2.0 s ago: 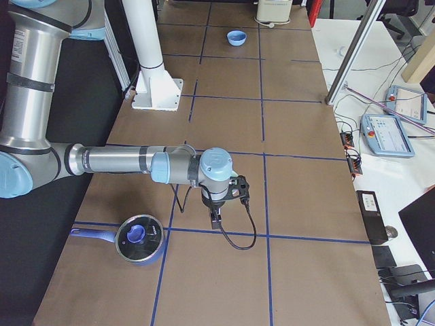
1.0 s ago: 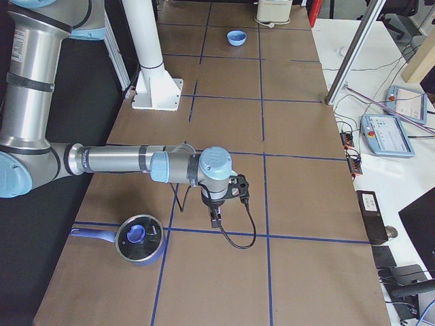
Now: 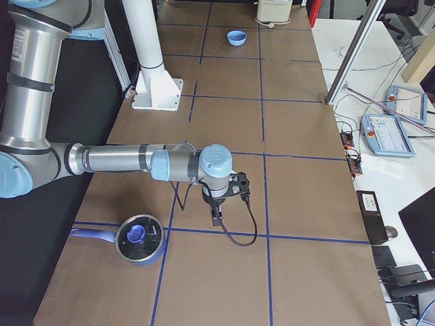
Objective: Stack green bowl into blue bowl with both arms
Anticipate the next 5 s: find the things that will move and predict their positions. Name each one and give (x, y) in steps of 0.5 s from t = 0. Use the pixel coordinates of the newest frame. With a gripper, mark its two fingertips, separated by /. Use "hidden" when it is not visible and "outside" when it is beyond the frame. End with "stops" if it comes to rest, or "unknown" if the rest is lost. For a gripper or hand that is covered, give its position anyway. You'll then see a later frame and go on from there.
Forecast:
blue bowl: (237, 38) (237, 38) (237, 38) (237, 39) (241, 42) (244, 54) (237, 76) (234, 90) stops
left gripper: (216, 225)/(217, 219) (216, 226)/(217, 220) (215, 226)/(217, 220) (215, 226)/(217, 220) (216, 224)/(217, 218) (218, 222)/(219, 216) (221, 221)/(221, 215) (223, 220)/(223, 213) (224, 218)/(224, 212) (224, 215)/(224, 208) (223, 211)/(223, 202)
right gripper: outside (237, 18)/(237, 15) (237, 25)/(237, 21) (238, 32)/(238, 29) (241, 39)/(241, 35) (243, 50)/(243, 47) (236, 71)/(236, 68) (232, 85)/(232, 81) (232, 86)/(232, 82) (235, 80)/(235, 75) (240, 68)/(239, 64)

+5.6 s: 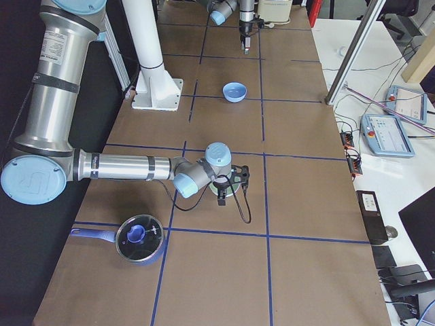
green bowl: (224, 186) (225, 183) (231, 156) (237, 130) (237, 106) (235, 86) (235, 87) (235, 88) hidden hidden hidden
left gripper: (222, 205)/(222, 195) (220, 201)/(222, 191) (227, 173)/(228, 165) (234, 145)/(235, 139) (233, 119)/(234, 114) (230, 96)/(231, 92) (230, 97)/(231, 93) (230, 99)/(231, 94) (232, 105)/(233, 100) (237, 117)/(238, 110) (240, 134)/(241, 127)
right gripper: (246, 54)/(243, 50) (246, 53)/(243, 49) (245, 50)/(242, 46) (244, 47)/(241, 43) (241, 42)/(238, 38) (238, 38)/(235, 34) (238, 39)/(235, 35) (238, 39)/(235, 35) (238, 38)/(235, 34) (237, 34)/(235, 30) (237, 31)/(235, 28)

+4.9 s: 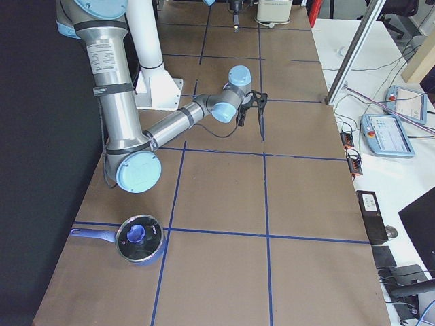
left gripper: (241, 126)/(242, 118) (239, 167)/(239, 160) (236, 208)/(236, 202) (230, 233)/(230, 226) (226, 240)/(226, 233) stops

